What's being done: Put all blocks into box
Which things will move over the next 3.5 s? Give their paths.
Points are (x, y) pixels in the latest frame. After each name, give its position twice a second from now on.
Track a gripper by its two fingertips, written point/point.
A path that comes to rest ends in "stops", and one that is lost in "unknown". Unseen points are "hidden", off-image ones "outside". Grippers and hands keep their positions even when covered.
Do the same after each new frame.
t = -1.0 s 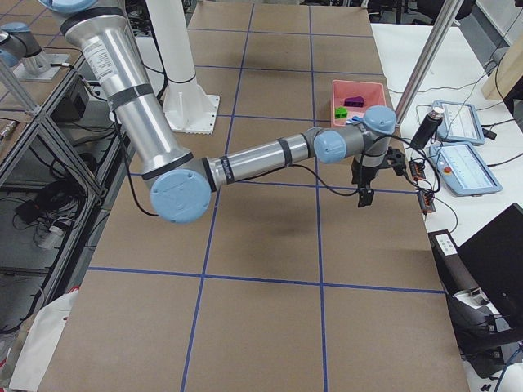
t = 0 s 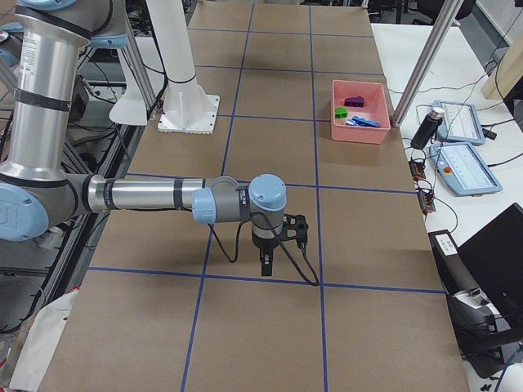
robot's right gripper: (268, 244)/(269, 272) (265, 240)/(266, 268) (268, 241)/(269, 268) (268, 241)/(269, 269) (273, 238)/(275, 266) (279, 236)/(281, 263) (282, 236)/(283, 263) (283, 236)/(285, 262)

